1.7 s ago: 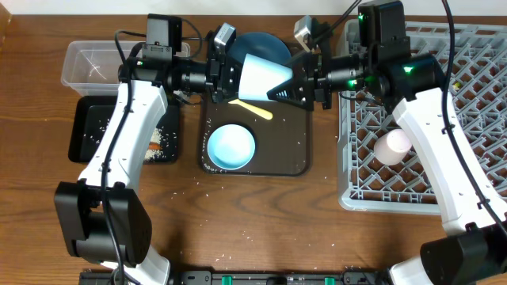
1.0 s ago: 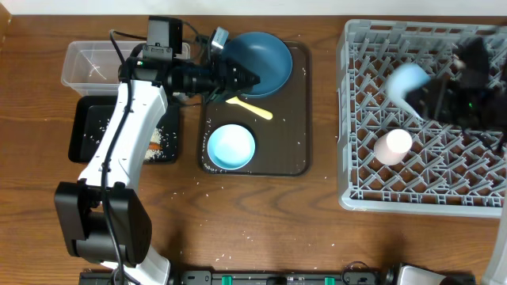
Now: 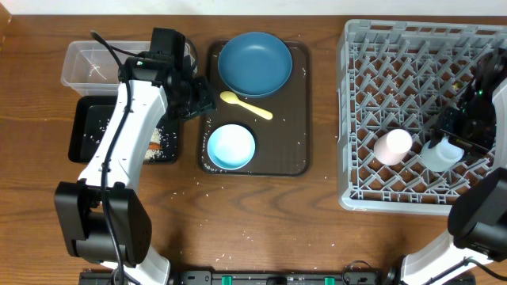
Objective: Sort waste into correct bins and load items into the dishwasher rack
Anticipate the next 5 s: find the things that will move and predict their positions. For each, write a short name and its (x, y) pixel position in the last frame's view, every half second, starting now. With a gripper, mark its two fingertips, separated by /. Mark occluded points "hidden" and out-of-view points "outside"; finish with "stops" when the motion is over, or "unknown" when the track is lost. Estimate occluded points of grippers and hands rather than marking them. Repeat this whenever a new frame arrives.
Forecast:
light blue bowl: (231, 146) (231, 146) (231, 146) (231, 146) (231, 146) (231, 146) (233, 146) (285, 80) (371, 22) (406, 30) (407, 42)
robot's left gripper: (202, 110)/(214, 105) (201, 110)/(213, 105) (201, 111)/(213, 106) (194, 121)/(207, 116) (160, 119)/(173, 113) (145, 125)/(174, 109) stops
robot's right gripper: (433, 147)/(458, 158) (425, 143)/(462, 160) (397, 65)/(434, 75) (294, 74)/(324, 71) (253, 120)/(272, 117) (246, 141)/(254, 139) (253, 141)/(253, 141) (288, 83)/(288, 83) (420, 17)/(420, 17) (415, 36)/(415, 36) (420, 41)/(420, 41)

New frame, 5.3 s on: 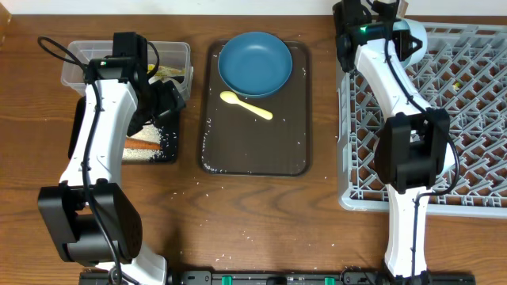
light blue bowl: (409, 43) (409, 43) (410, 43) (411, 44) (386, 64) (385, 64) (384, 64) hidden hidden hidden (384, 64)
dark blue plate: (255, 64) (255, 64) (255, 64) (255, 64) (255, 64) (255, 64) (258, 62) (271, 50) (281, 41) hidden (491, 58)
yellow spoon: (246, 105) (246, 105) (246, 105) (246, 105) (246, 105) (246, 105) (245, 107) (242, 117) (239, 124) stops
robot's right gripper: (419, 45)/(419, 45) (421, 43)/(421, 43) (423, 43)/(423, 43) (420, 45)/(420, 45) (360, 71)/(378, 63) (310, 41)/(334, 37) (283, 72)/(296, 74) (288, 82)/(288, 82) (368, 26)/(368, 26) outside outside

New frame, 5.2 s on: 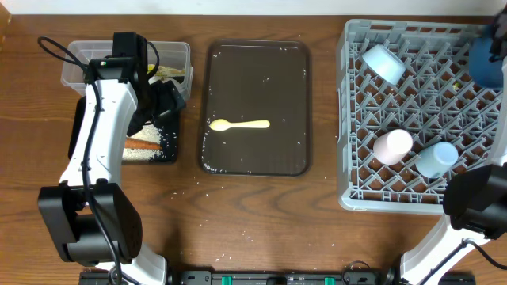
dark blue plate: (491, 58) (489, 55) (476, 74) (474, 74) (472, 74) (471, 74) hidden (473, 73) stops
robot's right gripper: outside outside outside outside outside (465, 49)/(492, 30) (437, 52)/(483, 32) (399, 35)/(440, 20) (274, 74)/(295, 57) (223, 129)/(231, 112) (219, 134)/(227, 115)

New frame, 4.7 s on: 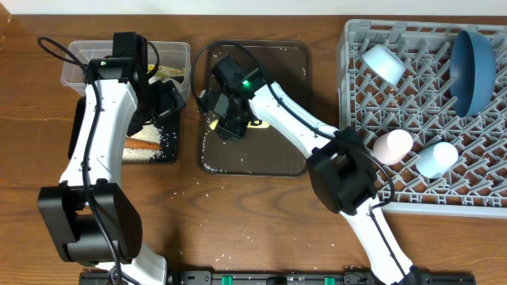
yellow spoon: (239, 124) (239, 124) (239, 124) (229, 131) (246, 132) (331, 86) (369, 82) (362, 98) (356, 113) stops
robot's right gripper: (223, 137)/(230, 120) (218, 135)/(226, 117) (220, 130)/(227, 117) (222, 128)/(222, 128) (241, 126)/(241, 126) (345, 43)/(345, 43) (363, 83)/(363, 83) (354, 89)/(366, 89) (387, 51)/(443, 49) (443, 120)/outside (399, 144)/(452, 146)

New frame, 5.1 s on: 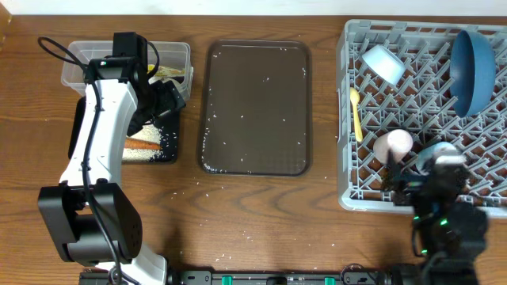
robot's left gripper: (142, 126)/(176, 108) (142, 126)/(176, 108) (142, 126)/(176, 108) (142, 126)/(176, 108) (138, 116)/(176, 98) (130, 104)/(177, 105) (139, 157)/(181, 159) (141, 162)/(182, 163) stops
robot's right gripper: (387, 151)/(436, 151) (372, 162)/(416, 160) stops

